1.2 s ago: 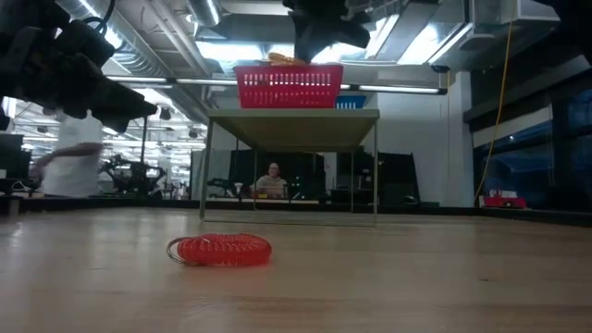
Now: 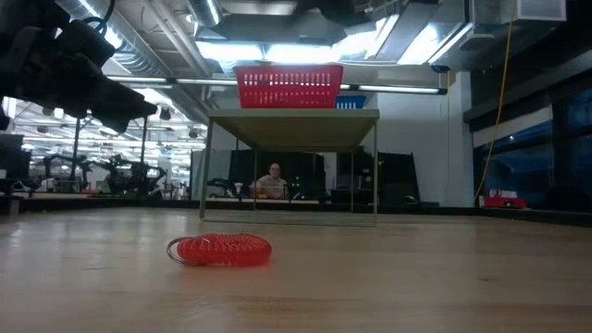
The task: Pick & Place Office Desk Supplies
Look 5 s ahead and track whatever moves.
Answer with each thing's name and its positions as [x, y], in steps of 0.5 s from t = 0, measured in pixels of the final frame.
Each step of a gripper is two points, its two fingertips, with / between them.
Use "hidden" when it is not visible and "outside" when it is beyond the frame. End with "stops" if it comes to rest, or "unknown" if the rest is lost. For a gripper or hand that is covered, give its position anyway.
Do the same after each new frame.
red coil keychain: [221, 250] [221, 250] [221, 250] [229, 248] [229, 246] hidden [278, 48] hidden hidden hidden hidden
robot's right gripper: [261, 22]/[279, 37] [209, 47]/[243, 72] [221, 161]/[269, 173] [246, 218]/[285, 217] [254, 218]/[263, 217] [211, 30]/[212, 31] [274, 14]/[275, 15] [286, 58]/[287, 59] [286, 60]/[299, 64] outside outside

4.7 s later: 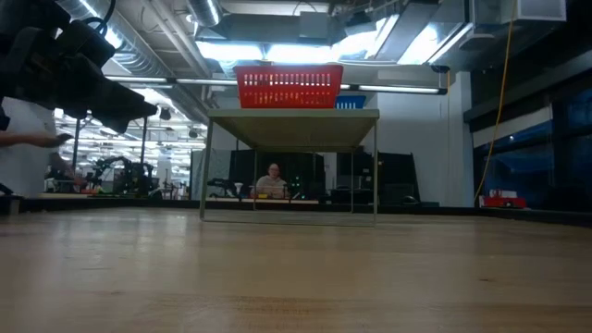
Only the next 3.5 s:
robot's right gripper: outside outside [417, 8]/[407, 29] [439, 59]/[429, 72] [452, 81]/[441, 89] [446, 80]/[437, 88] stops

